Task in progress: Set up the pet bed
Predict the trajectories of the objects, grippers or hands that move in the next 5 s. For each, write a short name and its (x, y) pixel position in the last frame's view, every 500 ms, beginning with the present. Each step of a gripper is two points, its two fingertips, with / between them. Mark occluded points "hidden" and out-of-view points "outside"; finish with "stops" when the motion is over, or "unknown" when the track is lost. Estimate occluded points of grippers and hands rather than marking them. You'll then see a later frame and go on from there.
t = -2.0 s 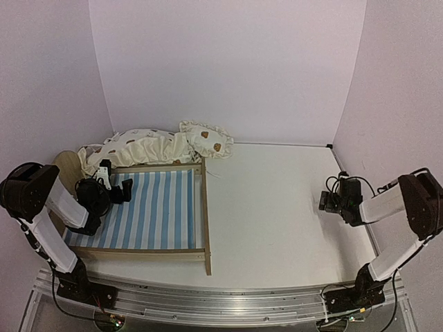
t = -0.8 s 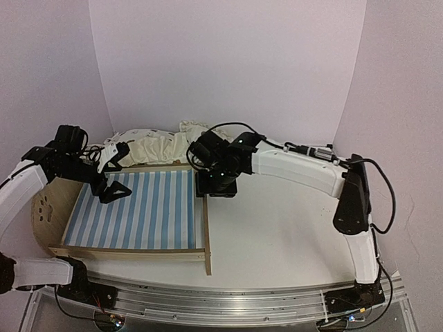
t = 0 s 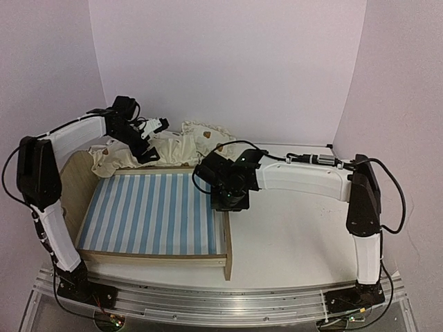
wooden pet bed frame with striped base: (144, 214) (157, 215) (189, 211) (203, 201) (210, 194) stops
large bear-print cushion with ties: (142, 151) (151, 149) (177, 90) (183, 88) (182, 98) (179, 99) (184, 121) (190, 134) (195, 143) (213, 140) (224, 151)
small frilled bear-print pillow: (209, 140) (214, 140) (251, 137) (262, 143) (264, 148) stops
robot's left gripper: (148, 139)/(158, 159) (161, 147)/(161, 147) (161, 63)/(161, 64) (155, 18)/(155, 18) (171, 47)/(171, 47) (160, 51)/(160, 51) (178, 68)/(178, 68) (199, 87)/(199, 87) (200, 91)/(201, 92) (172, 99)/(176, 131) (158, 116)/(158, 149)
robot's right gripper: (223, 205)/(230, 205) (235, 207)/(240, 208) (276, 208)/(280, 208) (301, 193)/(304, 193) (285, 181)/(302, 180) (252, 120)/(279, 117) (222, 146)/(245, 135) (206, 145)/(226, 123) (198, 121)/(208, 115) (255, 119)/(256, 119) (253, 134)/(253, 134)

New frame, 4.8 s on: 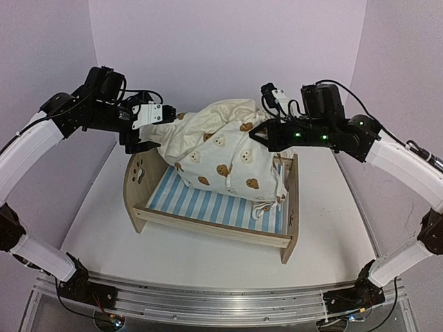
large bear-print cushion with ties: (223, 151) (227, 151) (228, 142) (218, 101) (210, 147) (203, 190) (201, 190) (199, 192) (220, 174) (219, 183) (219, 190)
robot's left gripper: (158, 111)/(159, 146) (164, 123)/(165, 150) (173, 105)/(173, 105) (171, 50)/(171, 50) (172, 156)/(172, 158) (155, 187)/(142, 214) (159, 120)/(167, 147) (166, 162)/(167, 165) (177, 144)/(177, 144) (182, 149)/(182, 149) (181, 134)/(185, 153)
robot's right gripper: (252, 134)/(252, 134) (256, 137)/(257, 136) (266, 127)/(266, 127) (272, 74)/(273, 74) (271, 182)/(286, 174) (278, 143)/(298, 143) (248, 163)/(271, 169) (250, 171)/(250, 172) (282, 120)/(283, 120) (276, 142)/(277, 142) (277, 149)/(295, 152)

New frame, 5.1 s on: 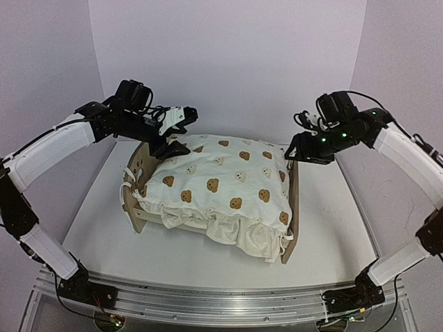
robot's left gripper: (186, 134)/(189, 153) (241, 200)/(232, 229) (256, 231)/(244, 256) (256, 230)/(253, 240) (253, 218)/(253, 219) (249, 200)/(249, 200) (252, 197)/(252, 197) (251, 196)/(251, 196) (250, 196)/(250, 196) (251, 194)/(251, 194) (253, 193)/(253, 194)
robot's right gripper: (285, 157)/(301, 160) (289, 221)/(296, 211) (297, 244)/(297, 233) (291, 244)/(290, 234) (286, 213)/(286, 213) (291, 220)/(291, 219) (294, 210)/(307, 208) (267, 249)/(282, 247) (272, 239)/(281, 241) (277, 240)/(277, 240) (285, 239)/(285, 239)

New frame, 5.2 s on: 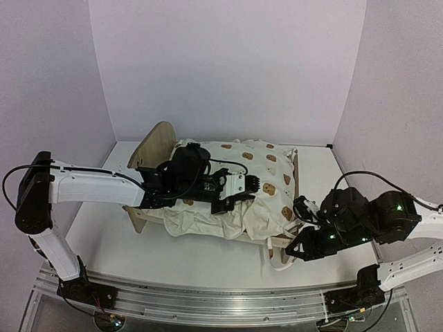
wooden pet bed frame with striped base: (210, 194) (210, 194) (210, 194) (210, 194) (210, 194) (211, 191) (213, 183) (213, 179) (214, 176) (215, 173) (217, 171)
large bear-print cushion with ties: (223, 189) (223, 191) (223, 193) (222, 193) (221, 193) (220, 188) (220, 175) (219, 169) (220, 165) (221, 160) (221, 156)
robot's left gripper: (252, 196)/(252, 197) (250, 205)/(250, 205) (247, 208)/(247, 210) (235, 222)/(228, 244) (233, 226)/(229, 242) (235, 233)/(235, 236) (247, 204)/(248, 207) (249, 193)/(250, 196) (256, 186)/(258, 188) (261, 178)/(263, 180) (266, 169)/(268, 170)
robot's right gripper: (287, 252)/(287, 252) (297, 276)/(297, 276) (282, 251)/(300, 247) (301, 225)/(318, 227) (289, 215)/(302, 217) (287, 199)/(300, 201) (303, 189)/(316, 188) (297, 223)/(303, 222) (286, 210)/(293, 208) (295, 201)/(306, 201) (298, 186)/(312, 190)

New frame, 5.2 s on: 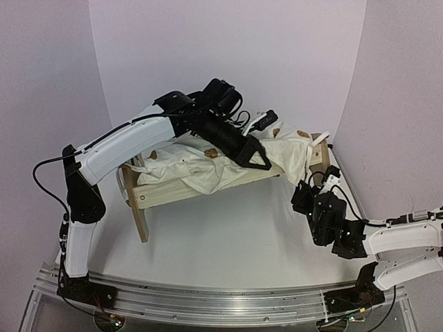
robot's left gripper: (268, 166)/(270, 167) (267, 166)/(269, 167) (263, 166)/(265, 168) (262, 167)/(264, 168) (262, 167)/(263, 168) (260, 169)/(262, 170) (260, 169)/(261, 171) (260, 169)/(261, 171) (260, 169)/(261, 170) (259, 169)/(261, 170) (258, 165)/(260, 167)
robot's right gripper: (299, 181)/(313, 187) (302, 191)/(315, 198) (303, 208)/(315, 208) (325, 136)/(339, 133) (322, 134)/(339, 129) (332, 136)/(341, 135) (331, 149)/(337, 146) (327, 138)/(330, 136) (306, 150)/(307, 149) (308, 153)/(310, 153) (327, 143)/(341, 145)

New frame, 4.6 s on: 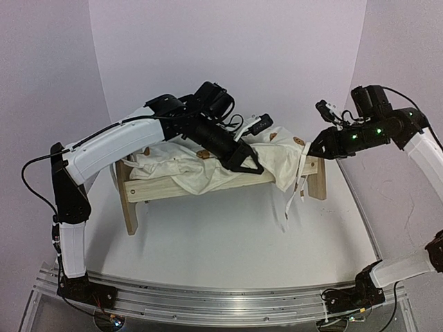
wooden pet bed frame with striped base: (214, 170) (213, 166) (213, 161) (213, 159) (213, 157) (213, 155) (214, 156) (214, 156) (214, 156) (213, 159) (212, 161)
large bear-print cushion with ties: (216, 157) (215, 152) (213, 146) (213, 144) (213, 142) (213, 140) (213, 141) (214, 141) (214, 141) (213, 144) (213, 147)
robot's left gripper: (259, 168)/(261, 170) (259, 163)/(261, 164) (259, 151)/(261, 152) (260, 151)/(262, 152) (260, 146)/(262, 147) (258, 140)/(261, 141) (259, 141)/(262, 142) (259, 141)/(262, 142) (260, 142)/(262, 143) (261, 143)/(263, 144) (247, 155)/(249, 157)
robot's right gripper: (307, 152)/(313, 152) (334, 152)/(349, 154) (323, 204)/(338, 204) (296, 202)/(308, 197) (292, 190)/(305, 186) (289, 179)/(300, 176) (303, 189)/(312, 187) (287, 179)/(296, 174) (281, 170)/(295, 164) (287, 163)/(289, 162) (292, 192)/(293, 192)

